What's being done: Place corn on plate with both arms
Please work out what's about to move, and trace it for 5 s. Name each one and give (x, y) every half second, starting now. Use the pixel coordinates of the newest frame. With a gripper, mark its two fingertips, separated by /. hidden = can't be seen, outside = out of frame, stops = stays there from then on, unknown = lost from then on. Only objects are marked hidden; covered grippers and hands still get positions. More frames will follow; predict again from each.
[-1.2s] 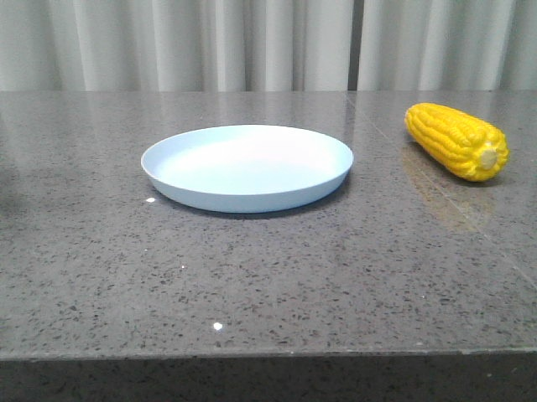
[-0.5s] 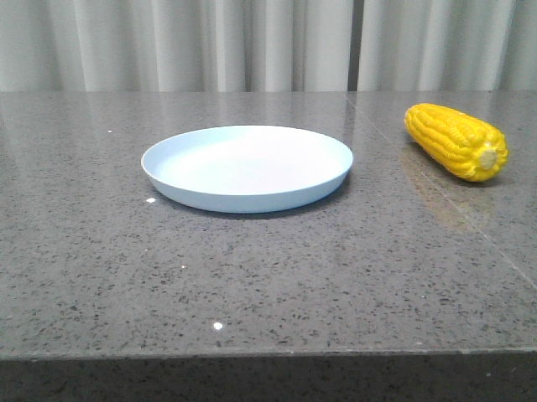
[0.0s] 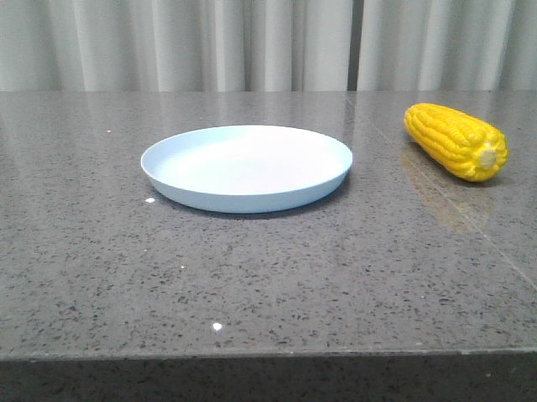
yellow corn cob: (456, 142) (456, 142) (457, 141) (443, 134) (352, 123) (275, 118) (262, 143) (243, 150) (219, 151) stops
robot's right gripper: outside outside (431, 116)/(494, 124) (432, 127)/(471, 134) (376, 58)/(418, 66) (246, 120)/(290, 126) (239, 138)/(297, 144) (349, 32)/(388, 34) outside outside outside

